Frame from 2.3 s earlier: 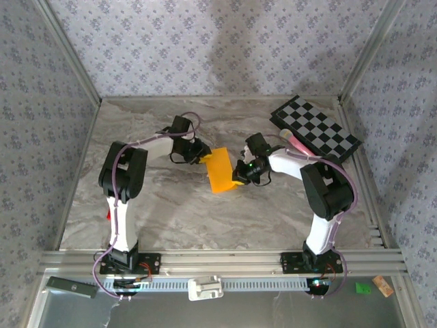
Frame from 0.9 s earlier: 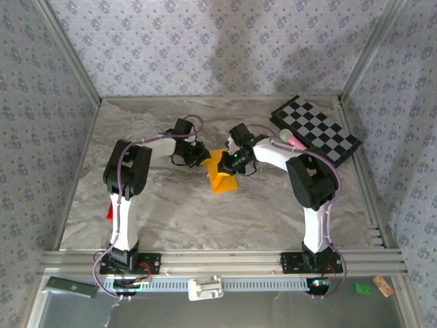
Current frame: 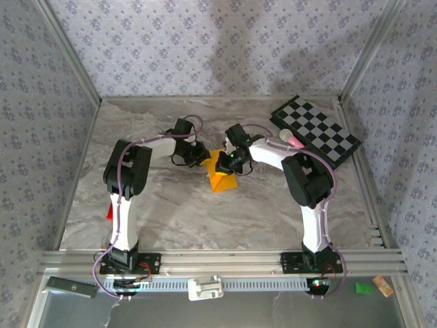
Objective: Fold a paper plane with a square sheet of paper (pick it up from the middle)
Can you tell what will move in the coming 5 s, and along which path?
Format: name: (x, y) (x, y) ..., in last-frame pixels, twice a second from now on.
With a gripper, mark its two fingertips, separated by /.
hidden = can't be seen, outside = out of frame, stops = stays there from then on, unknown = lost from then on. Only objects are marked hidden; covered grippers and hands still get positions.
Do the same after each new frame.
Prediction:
robot's left gripper: (209, 162)/(210, 161) (209, 162)/(210, 161) (209, 162)/(210, 161) (209, 162)/(210, 161) (209, 162)/(210, 161) (209, 162)/(210, 161) (209, 162)/(210, 161) (204, 160)/(208, 156) (197, 160)/(202, 156) (206, 164)/(207, 163) (213, 171)/(213, 171)

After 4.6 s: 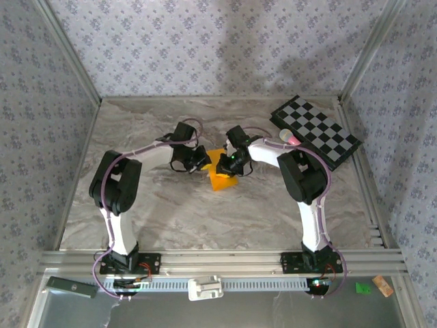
robot's left gripper: (210, 165)/(210, 165) (213, 173)/(213, 173) stops
robot's right gripper: (218, 175)/(220, 175) (219, 175)/(220, 175) (219, 174)/(219, 175) (221, 170)/(222, 170) (225, 174)/(225, 175) (223, 168)/(224, 168) (224, 170)/(225, 170) (240, 166)/(240, 166) (226, 166)/(227, 166) (242, 162)/(243, 162) (222, 169)/(222, 169)

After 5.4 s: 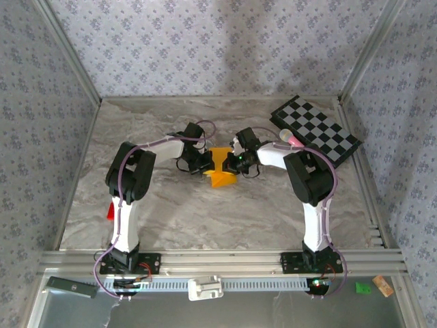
robot's left gripper: (213, 172)/(213, 171) (216, 167)/(216, 166) (215, 182)/(216, 181) (215, 184)/(215, 184) (212, 187)/(212, 187) (218, 173)/(218, 173) (209, 177)/(209, 177) (220, 176)/(220, 176) (219, 181)/(219, 181) (217, 186)/(218, 186) (215, 190)/(215, 190)

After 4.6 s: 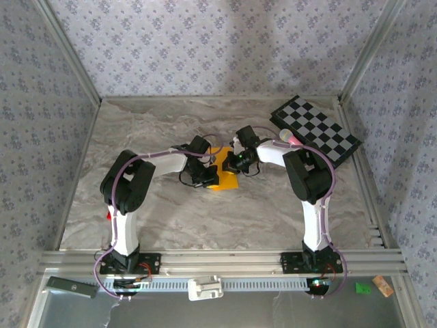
robot's left gripper: (217, 186)/(217, 186) (212, 193)/(212, 193) (217, 180)/(217, 179) (216, 185)/(216, 185) (216, 186)/(216, 185) (216, 186)/(216, 186) (215, 187)/(215, 187) (216, 186)/(216, 186) (215, 186)/(215, 186) (222, 174)/(222, 174) (224, 177)/(224, 177)
robot's right gripper: (224, 172)/(224, 172) (224, 172)/(224, 172) (224, 172)/(224, 172) (225, 171)/(225, 171) (222, 177)/(222, 177) (221, 179)/(221, 179) (224, 176)/(224, 176) (241, 162)/(241, 162) (225, 171)/(225, 171) stops

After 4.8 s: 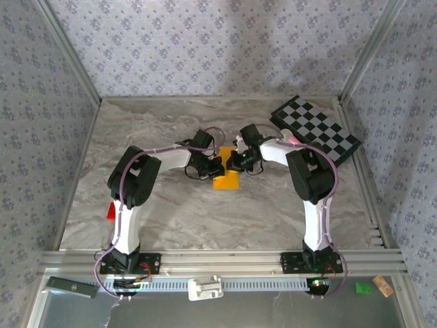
orange sheet of paper: (226, 168) (225, 168) (225, 168) (224, 167) (223, 167) (223, 167) (223, 167) (223, 167) (223, 167) (219, 155) (215, 143)
robot's left gripper: (224, 177)/(224, 177) (223, 179)/(223, 179) (214, 192)/(214, 192) (216, 168)/(220, 167) (216, 169)/(216, 169) (215, 169)/(215, 169) (215, 169)/(215, 169) (215, 169)/(215, 169) (215, 169)/(215, 169) (193, 153)/(202, 145) (203, 159)/(213, 144)
robot's right gripper: (228, 170)/(228, 170) (228, 170)/(228, 170) (227, 171)/(227, 171) (227, 162)/(230, 164) (231, 167)/(237, 171) (230, 166)/(235, 170) (228, 168)/(232, 170) (224, 164)/(228, 167) (224, 166)/(226, 167) (225, 156)/(225, 156) (219, 141)/(220, 141)

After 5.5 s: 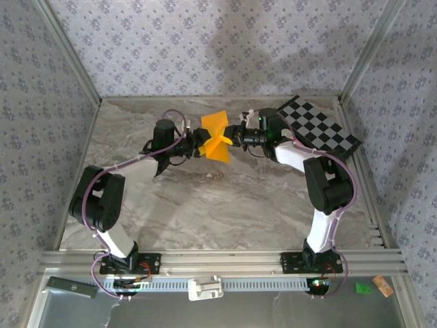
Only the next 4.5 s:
orange sheet of paper: (216, 137) (218, 137) (197, 136) (187, 147) (196, 155) (197, 156) (198, 157) (208, 166) (214, 172) (214, 172)
robot's left gripper: (211, 145)/(214, 137) (211, 141)/(211, 140) (195, 142)/(195, 141) (183, 150)/(184, 150) (203, 160)/(212, 159) (174, 155)/(186, 146) (155, 168)/(172, 154) (161, 168)/(177, 154) (185, 184)/(200, 170) (198, 183)/(205, 175)
robot's right gripper: (220, 135)/(220, 135) (224, 132)/(226, 136) (248, 134)/(259, 141) (258, 135)/(271, 142) (259, 136)/(272, 142) (216, 152)/(227, 156) (196, 158)/(206, 161) (206, 169)/(216, 171) (215, 166)/(224, 168) (216, 169)/(224, 171)

